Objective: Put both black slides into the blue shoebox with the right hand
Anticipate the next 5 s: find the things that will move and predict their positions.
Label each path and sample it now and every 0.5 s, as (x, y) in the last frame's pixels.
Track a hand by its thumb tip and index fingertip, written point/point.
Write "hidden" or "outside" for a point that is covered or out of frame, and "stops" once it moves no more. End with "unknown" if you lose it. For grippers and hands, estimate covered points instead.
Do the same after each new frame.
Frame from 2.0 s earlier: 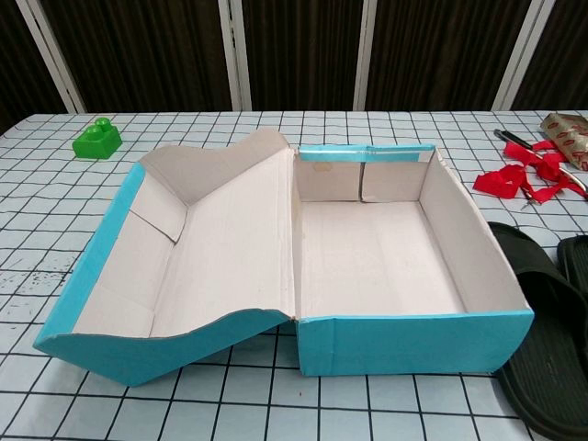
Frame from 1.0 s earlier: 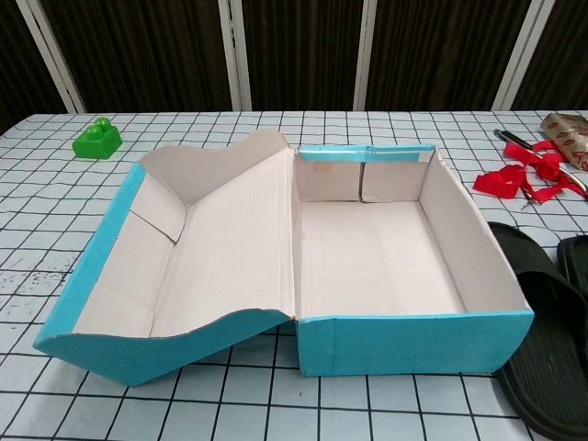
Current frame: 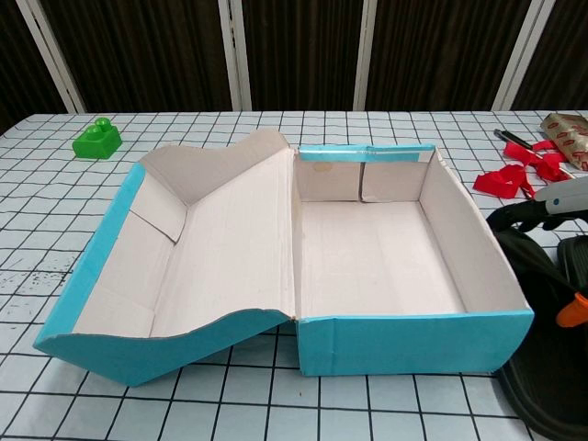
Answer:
blue shoebox: (290, 263) (290, 263) (289, 262) (288, 262) (288, 262) (288, 262) (288, 262) (288, 262) (288, 263) (288, 266) (281, 275)
black slide sandal: (544, 329) (545, 330) (546, 332) (550, 327) (553, 294) (551, 243) (497, 191) (359, 140) (345, 168) (341, 220) (326, 243)
five-fingered robot hand: (558, 322)/(487, 224) (545, 323)/(486, 227) (530, 313)/(486, 229) (516, 287)/(489, 229) (520, 249)/(494, 207) (535, 192)/(504, 156) (460, 107)/(443, 77) (363, 52)/(369, 28) (353, 99)/(362, 72) (346, 159)/(354, 129) (332, 195)/(339, 165)

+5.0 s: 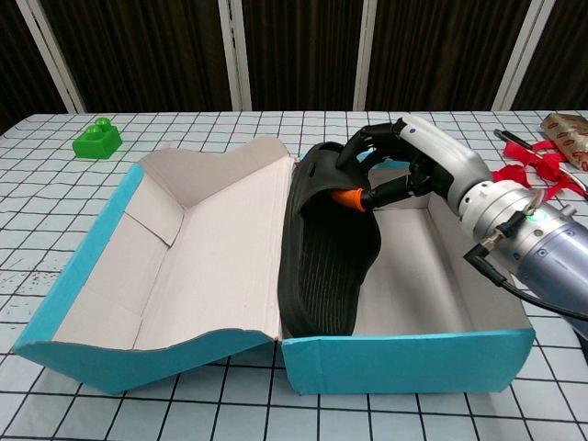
blue shoebox: (281, 275) (273, 279) (266, 282) (265, 287) (264, 284) (251, 267) (238, 251) stops
black slide sandal: (326, 243) (318, 255) (311, 261) (314, 273) (314, 275) (304, 257) (291, 240) (289, 239) (289, 245) stops
five-fingered robot hand: (332, 195)/(339, 165) (324, 209)/(330, 180) (320, 215)/(326, 187) (320, 229)/(326, 203) (320, 231)/(326, 206) (310, 218)/(319, 195) (298, 202)/(307, 181) (297, 206)/(304, 184) (304, 220)/(307, 192) (307, 227)/(304, 189) (313, 221)/(306, 155)

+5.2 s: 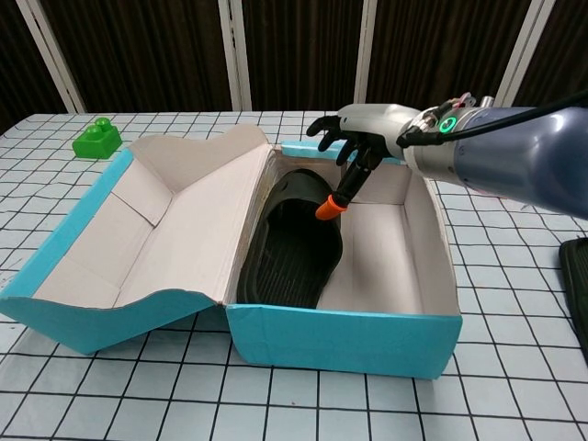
black slide sandal: (584, 299) (584, 299) (584, 299) (584, 299) (584, 299) (584, 299) (584, 299) (584, 299) (584, 299) (584, 291) (583, 277)
five-fingered robot hand: (317, 216)/(308, 133) (328, 206)/(316, 121) (471, 134)/(460, 41) outside outside outside outside outside outside outside outside

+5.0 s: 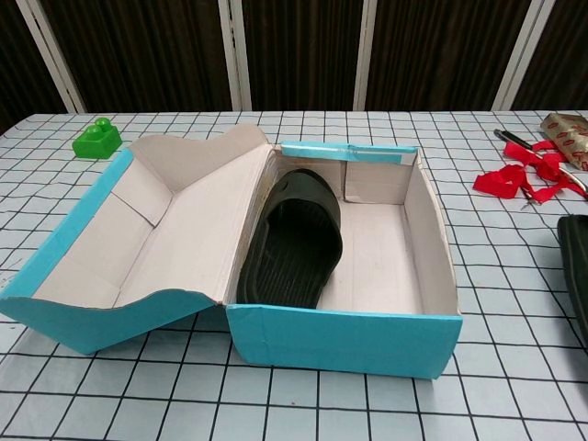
blue shoebox: (237, 255) (237, 255) (237, 255) (237, 255) (237, 255) (239, 254) (249, 253) (263, 252) (266, 265) stops
black slide sandal: (289, 244) (289, 244) (289, 244) (289, 244) (289, 244) (291, 244) (298, 241) (306, 241) (309, 255) stops
black slide sandal: (583, 277) (579, 185) (522, 149) (439, 146) (381, 153) (378, 193) (378, 226) (375, 246) (374, 257) stops
five-fingered robot hand: outside outside (557, 162)/(530, 73) (461, 134)/(447, 89) (388, 124)/(390, 112) (381, 174)/(387, 152) (382, 216)/(393, 176) (383, 256)/(396, 198) (383, 292)/(392, 220) (381, 306)/(390, 227) (384, 312)/(390, 227)

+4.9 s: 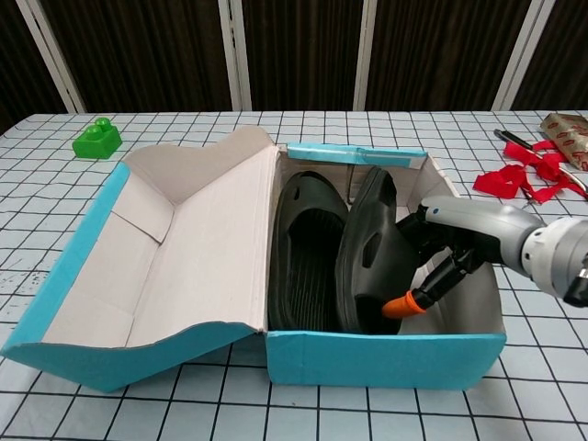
blue shoebox: (264, 266) (264, 268) (273, 269) (287, 273) (289, 275) (288, 275) (288, 275) (289, 275) (292, 276) (295, 278) (294, 284)
black slide sandal: (309, 256) (308, 258) (319, 259) (334, 261) (334, 264) (333, 264) (334, 264) (334, 264) (336, 265) (339, 268) (341, 272)
black slide sandal: (375, 257) (374, 256) (386, 253) (401, 251) (404, 256) (401, 253) (401, 253) (403, 253) (406, 256) (411, 262) (421, 269)
five-fingered robot hand: (382, 311)/(390, 229) (392, 314)/(388, 218) (405, 306)/(394, 203) (422, 304)/(404, 195) (436, 312)/(411, 201) (429, 293)/(407, 197) (438, 284)/(405, 192) (425, 219)/(392, 154) (402, 181)/(381, 142) (379, 226)/(372, 191) (359, 181)/(345, 167)

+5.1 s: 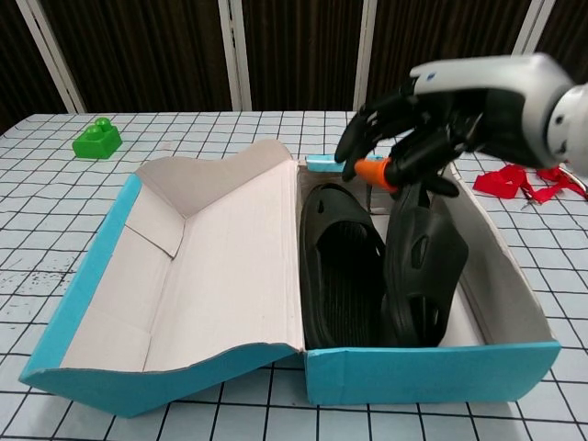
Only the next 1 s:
five-fingered robot hand: (356, 167)/(338, 159) (469, 82)/(428, 51) outside

